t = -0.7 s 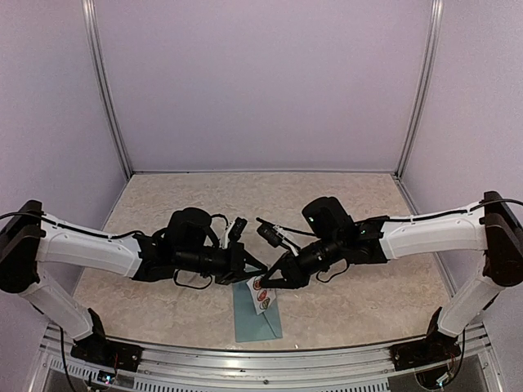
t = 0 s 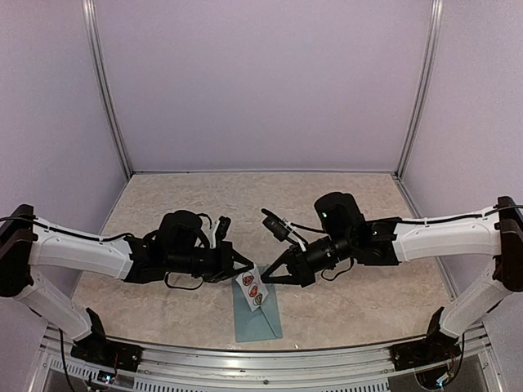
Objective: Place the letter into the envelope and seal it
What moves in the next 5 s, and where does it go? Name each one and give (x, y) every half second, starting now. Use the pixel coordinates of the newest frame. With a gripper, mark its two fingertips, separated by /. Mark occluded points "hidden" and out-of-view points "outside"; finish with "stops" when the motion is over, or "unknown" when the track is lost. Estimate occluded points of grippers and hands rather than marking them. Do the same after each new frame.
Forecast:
white sticker sheet: (252, 288) (249, 290) (250, 293) (251, 295) (245, 285) (203, 282) (185, 286) stops
round orange-red seal sticker: (248, 279) (243, 279) (242, 280) (243, 282) (242, 291) (246, 286) (253, 287) (255, 293) (255, 297) stops
robot's left gripper: (252, 266)/(252, 266) (246, 261)/(246, 261) (249, 266)/(249, 266) (251, 268)/(251, 268) (243, 260)/(243, 260) (190, 256)/(190, 256) (153, 262)/(171, 250) (162, 260)/(180, 251) (182, 259)/(197, 253) (220, 270)/(228, 268) (248, 292)/(249, 292)
robot's right gripper: (262, 280)/(262, 280) (253, 281)/(258, 274) (244, 280)/(247, 274) (243, 280)/(243, 279) (241, 289)/(241, 289) (247, 277)/(247, 277) (258, 287)/(258, 286) (257, 295)/(257, 294) stops

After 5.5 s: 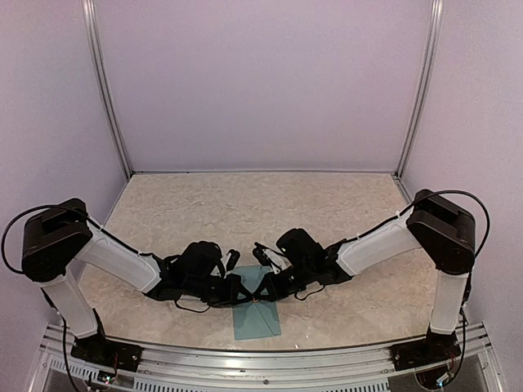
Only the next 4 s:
robot's left gripper: (251, 297)/(252, 297) (254, 296)/(254, 296) (255, 296)/(255, 296) (255, 296)/(256, 296) (255, 296)/(256, 296) (255, 296)/(255, 296) (255, 296)/(255, 296) (233, 270)/(257, 269) (129, 216)/(153, 205)
robot's right gripper: (256, 295)/(256, 295) (256, 293)/(259, 292) (263, 282)/(264, 282) (258, 292)/(259, 292) (259, 291)/(260, 291) (260, 292)/(260, 292) (266, 294)/(267, 294) (258, 273)/(280, 268) (333, 208)/(358, 210)

